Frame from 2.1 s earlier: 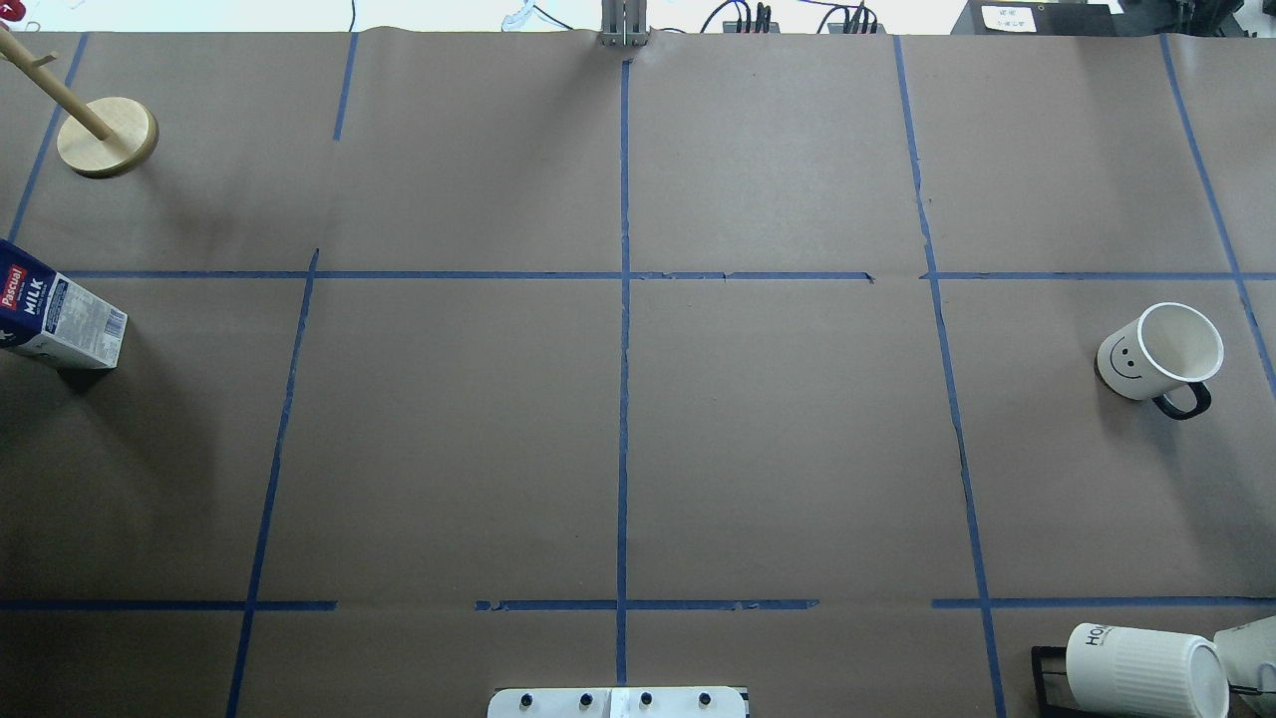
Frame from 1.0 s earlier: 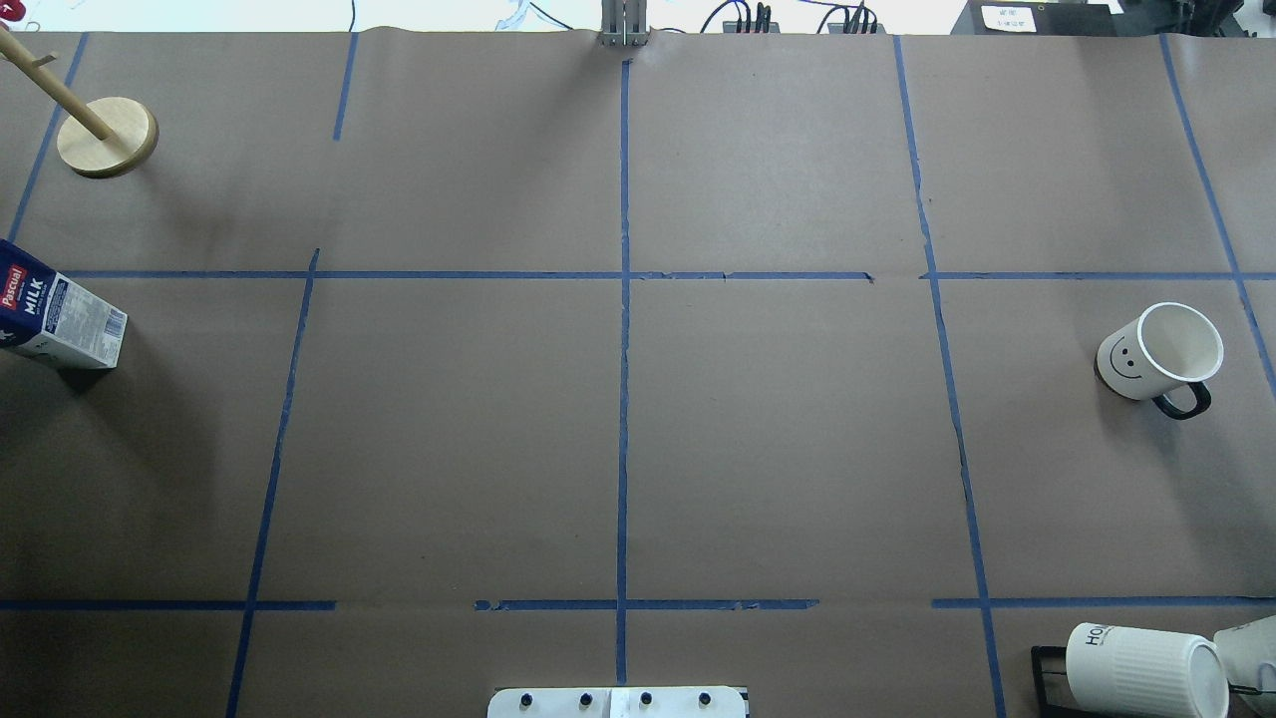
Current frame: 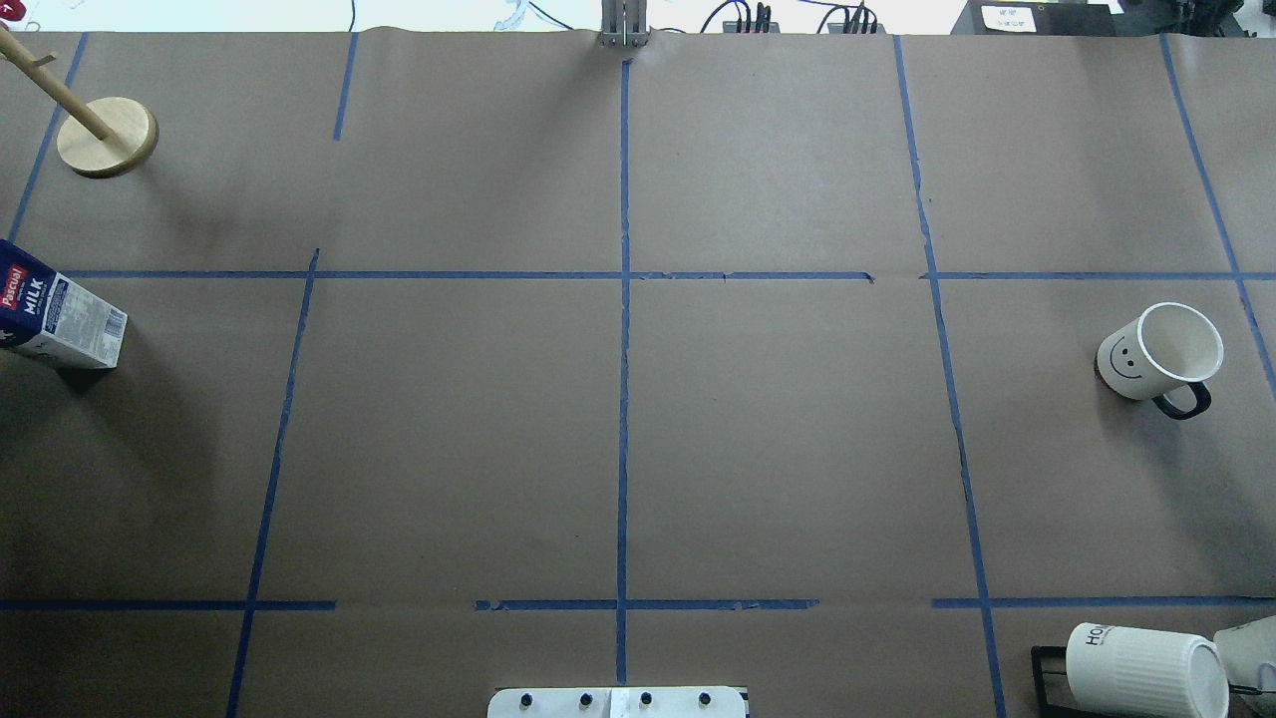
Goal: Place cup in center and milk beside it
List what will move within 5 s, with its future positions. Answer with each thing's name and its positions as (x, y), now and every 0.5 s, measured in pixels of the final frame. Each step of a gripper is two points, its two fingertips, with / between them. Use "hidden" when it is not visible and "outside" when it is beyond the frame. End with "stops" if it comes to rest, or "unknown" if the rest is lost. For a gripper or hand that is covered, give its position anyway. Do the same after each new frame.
white smiley mug with black handle: (1160, 355) (1160, 355) (1160, 355) (1153, 353) (992, 302) (875, 288) (780, 288) (685, 289) (651, 289) stops
robot's right gripper: (1272, 294)/outside (1182, 316)/(1255, 307) (1179, 346)/(1245, 338) (1192, 347)/(1202, 346) (1052, 290)/(1056, 290) (801, 293)/(807, 294) (680, 288)/(684, 290) (677, 293)/(682, 294) (672, 291)/(695, 300) (714, 237)/(785, 270) (815, 234)/(887, 266)

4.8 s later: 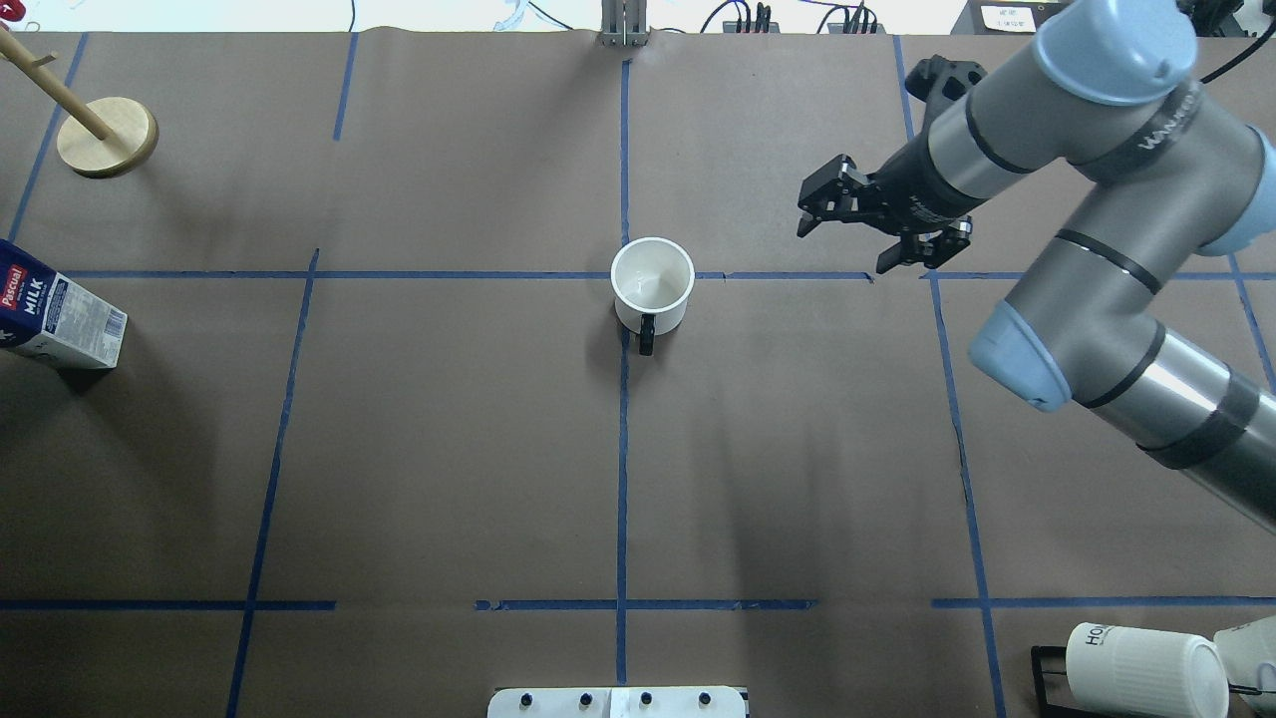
blue and white milk carton: (54, 311) (54, 311) (54, 311) (59, 309) (186, 249) (304, 222) (484, 260) (551, 279) (564, 276) (574, 273) (574, 273)
robot's left gripper: outside outside/(7, 231) outside/(31, 260) outside/(35, 279) (79, 192)/(116, 189) (365, 202)/(403, 201) (499, 238)/(535, 236) (534, 247)/(569, 245) (547, 244)/(581, 243) (543, 244)/(611, 240) (471, 147)/(558, 137)
robot's right gripper: (798, 230)/(869, 263) (821, 237)/(893, 268) (822, 237)/(893, 268) (822, 240)/(894, 270) (822, 237)/(894, 268) (839, 240)/(911, 270) (840, 242)/(913, 271) (843, 242)/(915, 271) (844, 242)/(917, 271) (846, 244)/(919, 273) (911, 224)/(984, 249)

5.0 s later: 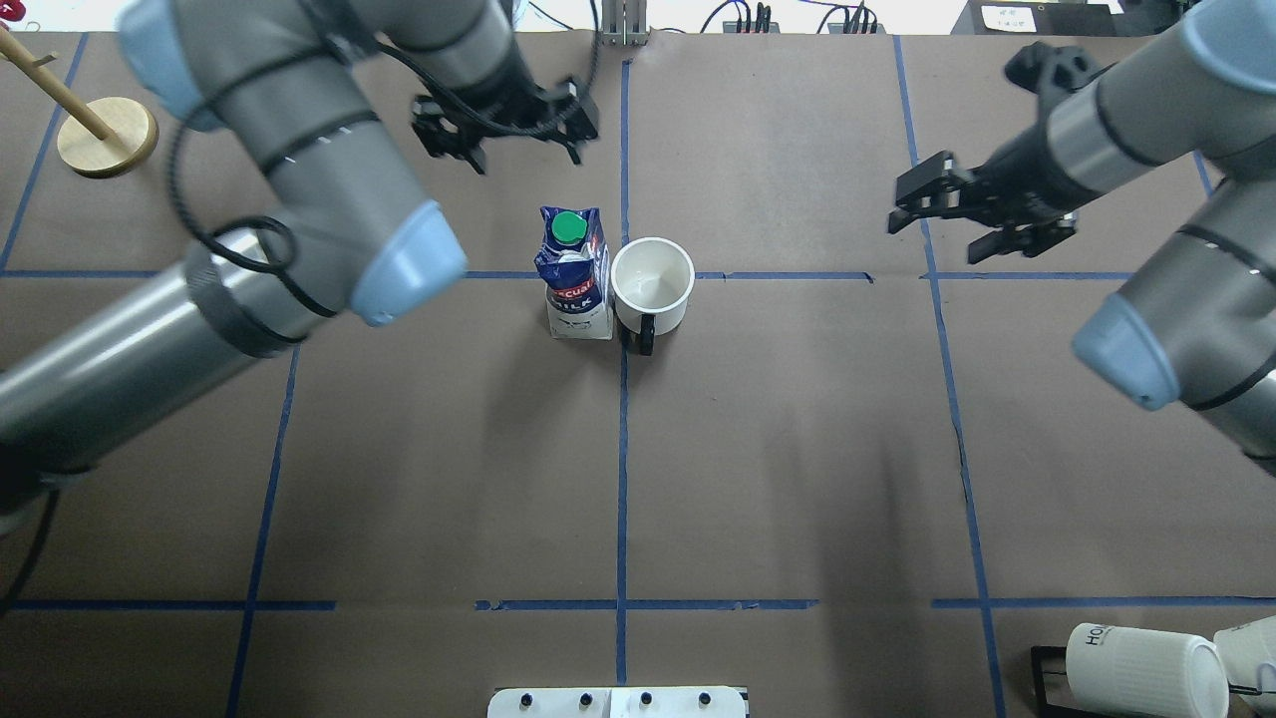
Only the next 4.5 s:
robot's left gripper: (486, 157)/(573, 147) (211, 81)/(295, 83) outside outside outside outside outside outside outside outside
robot's right gripper: (896, 227)/(968, 254) (1109, 219)/(1181, 227) outside outside outside outside outside outside outside outside

